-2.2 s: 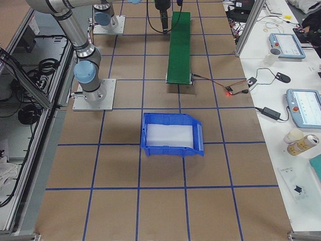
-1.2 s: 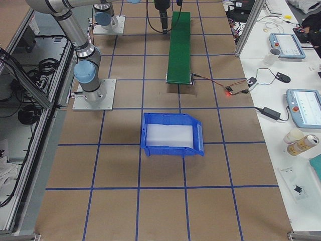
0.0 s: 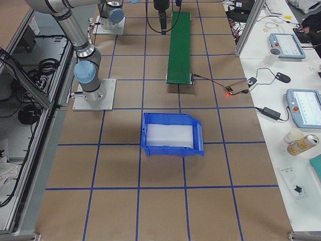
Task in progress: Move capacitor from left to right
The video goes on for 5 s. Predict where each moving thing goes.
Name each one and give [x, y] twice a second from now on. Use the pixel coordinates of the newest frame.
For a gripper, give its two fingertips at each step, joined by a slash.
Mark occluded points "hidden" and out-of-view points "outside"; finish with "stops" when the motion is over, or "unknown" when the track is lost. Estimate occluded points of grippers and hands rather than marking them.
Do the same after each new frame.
robot's left gripper: outside outside outside outside outside outside outside/[169, 0] outside/[169, 0] outside/[169, 1] outside/[169, 0] outside

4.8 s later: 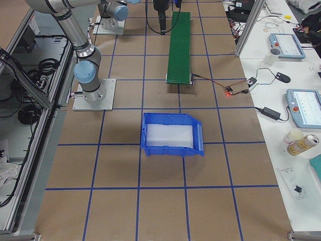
small dark cylindrical capacitor: hidden hidden hidden hidden hidden [183, 8] [183, 9] [183, 11] [183, 14] [183, 15] [184, 17]
robot's left gripper: outside outside outside [181, 3]/[181, 5] [182, 6]/[182, 8] [183, 8]/[183, 10] [184, 10]/[184, 13] [185, 14]/[185, 16] [185, 15]/[185, 18] stops

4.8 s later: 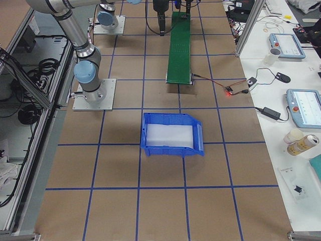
small dark cylindrical capacitor: [184, 16] [184, 19] [184, 22] [183, 25] hidden hidden hidden hidden hidden hidden hidden
robot's left gripper: [186, 16]/[186, 19] [188, 13]/[189, 18] [184, 10]/[185, 16] outside/[176, 2] outside outside outside outside stops
robot's right gripper: [161, 27]/[162, 36] [161, 27]/[162, 36] [162, 27]/[163, 36] [165, 28]/[166, 38] [173, 41]/[174, 50] [174, 55]/[175, 66] [179, 62]/[180, 73] [180, 63]/[181, 74] [180, 62]/[181, 74] [180, 61]/[181, 73] [180, 58]/[181, 69]

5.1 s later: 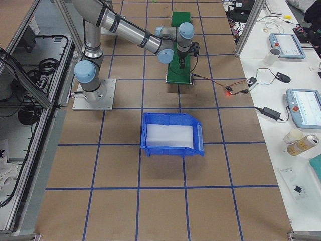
small dark cylindrical capacitor: hidden hidden [183, 61] [184, 63] [186, 66] [186, 78] [181, 108] [176, 130] [171, 134] [167, 139] [165, 141]
robot's right gripper: [180, 57]/[181, 69] [181, 55]/[181, 66] [180, 55]/[180, 65] [180, 60]/[179, 68] [182, 64]/[182, 67] [185, 72]/[186, 76] [180, 102]/[182, 106] [172, 128]/[174, 133] [168, 123]/[174, 133] [168, 81]/[174, 93] [166, 45]/[170, 56]

